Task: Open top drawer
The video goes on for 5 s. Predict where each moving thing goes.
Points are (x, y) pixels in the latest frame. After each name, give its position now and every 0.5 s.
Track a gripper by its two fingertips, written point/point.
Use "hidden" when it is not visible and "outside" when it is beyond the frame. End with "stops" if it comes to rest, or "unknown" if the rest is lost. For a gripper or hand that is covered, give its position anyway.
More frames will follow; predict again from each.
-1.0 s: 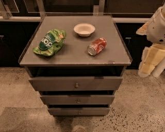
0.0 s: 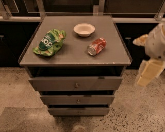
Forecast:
gray wooden drawer: (77, 70) (77, 70) (77, 70) (77, 70) (77, 70) (77, 70) (77, 70) (77, 70) (77, 70) (77, 73) (76, 75)
robot gripper: (133, 42)/(138, 87) (124, 57)/(126, 99) (114, 71)/(114, 111) (108, 80)/(106, 117) (112, 78)/(104, 110) (111, 71)/(103, 100) (106, 69)/(100, 96) (103, 69)/(98, 95) (102, 68)/(97, 96) (102, 73)/(100, 101) (104, 77)/(102, 105)

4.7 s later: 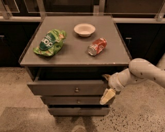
gray wooden drawer: (77, 74) (76, 75) (76, 76) (76, 78) (76, 79) (76, 80) (76, 82) (76, 84) (75, 87) (75, 91) (76, 93)
robot gripper: (102, 75)/(101, 103) (105, 77)/(103, 106) (106, 79)/(104, 108) (106, 80)/(104, 109) (107, 82)/(104, 111) (106, 83)/(104, 113) (106, 85)/(104, 114) (107, 87)/(106, 118) (111, 93)/(110, 125) (116, 96)/(115, 129) (125, 95)/(121, 129)

